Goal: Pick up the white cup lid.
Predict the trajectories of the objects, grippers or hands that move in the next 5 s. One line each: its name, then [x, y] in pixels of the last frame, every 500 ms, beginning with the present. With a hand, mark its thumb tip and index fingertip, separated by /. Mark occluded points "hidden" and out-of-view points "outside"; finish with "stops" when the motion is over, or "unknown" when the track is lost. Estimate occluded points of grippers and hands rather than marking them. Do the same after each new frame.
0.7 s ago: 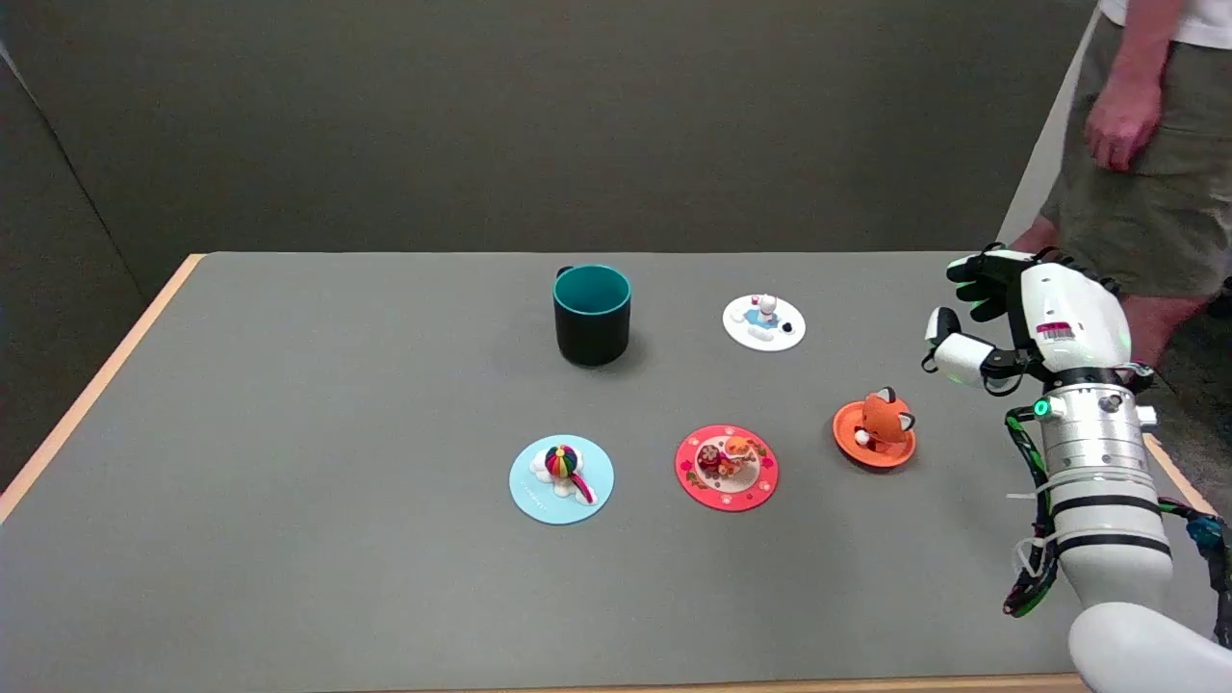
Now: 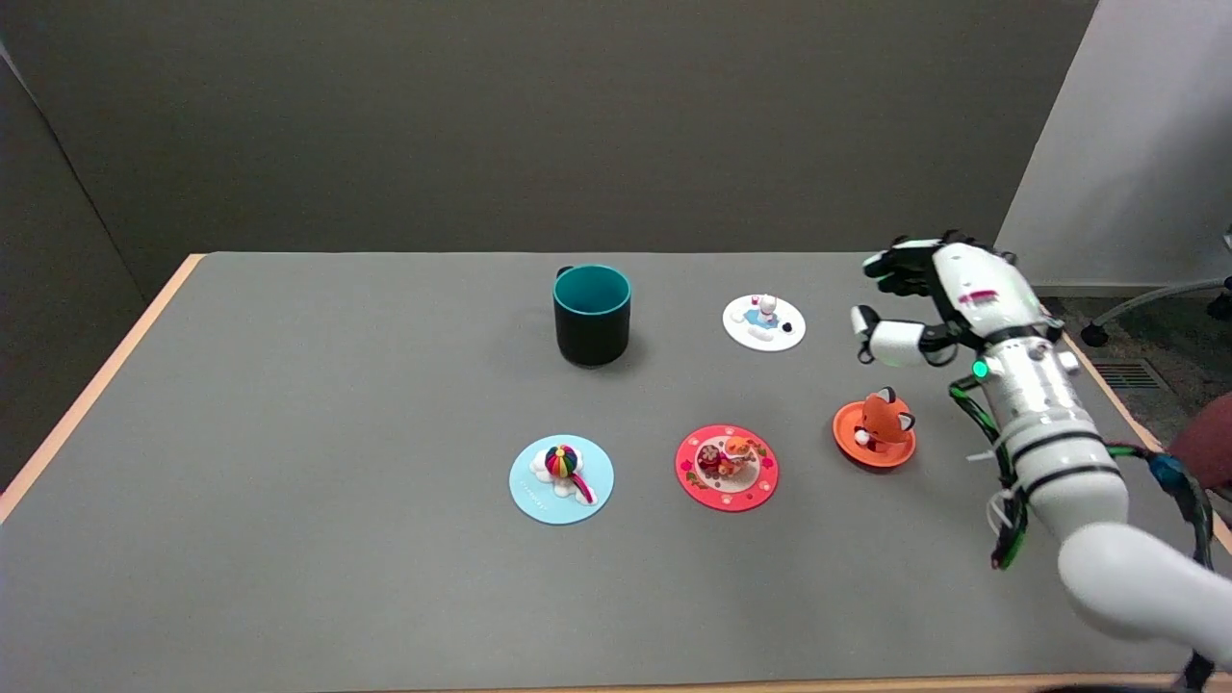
white five-fingered robot hand: [859, 310]/[866, 268] [805, 277]/[807, 237] [752, 243]/[747, 206] [746, 229]/[739, 190] [755, 236]/[748, 194] [767, 270]/[761, 225] [770, 301]/[763, 258] [770, 312]/[763, 278] [773, 318]/[768, 288] stops

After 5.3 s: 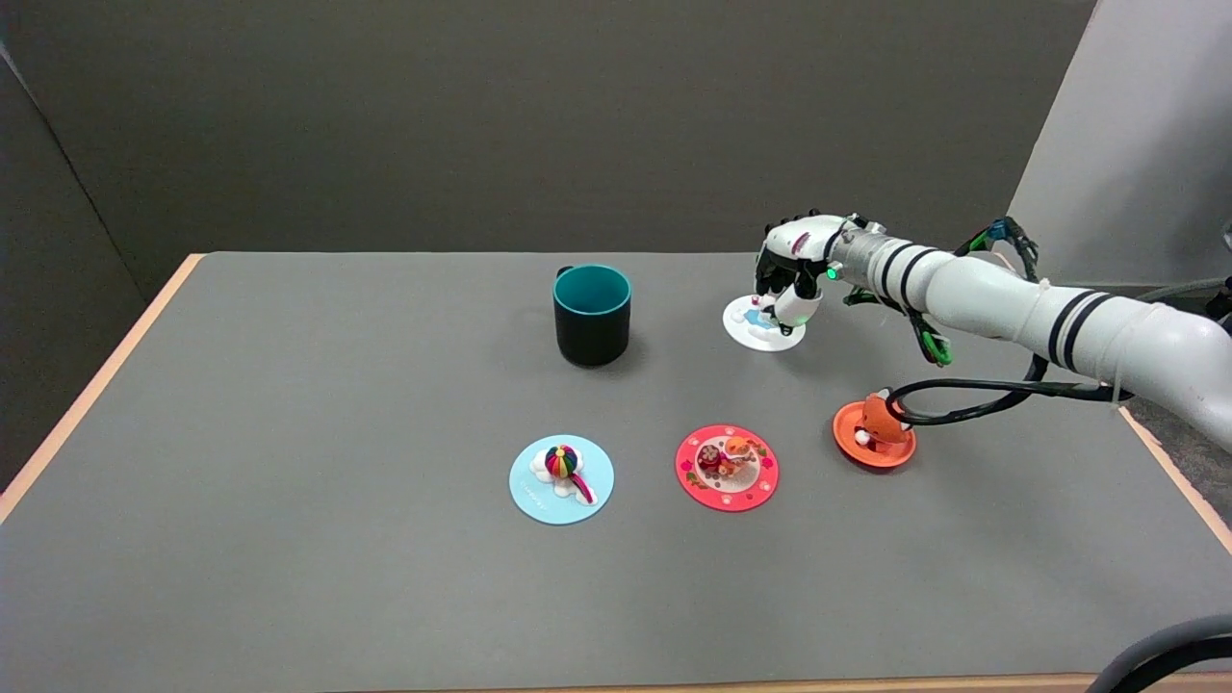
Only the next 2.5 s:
white cup lid with figurine: [764, 321] [764, 323] [763, 324] [762, 325] [764, 312] [757, 296]
white five-fingered robot hand: [766, 312]/[760, 293] [766, 313]/[762, 294] [766, 315]/[765, 295] [766, 316]/[766, 296] [766, 300]/[766, 281] [758, 285]/[758, 266]

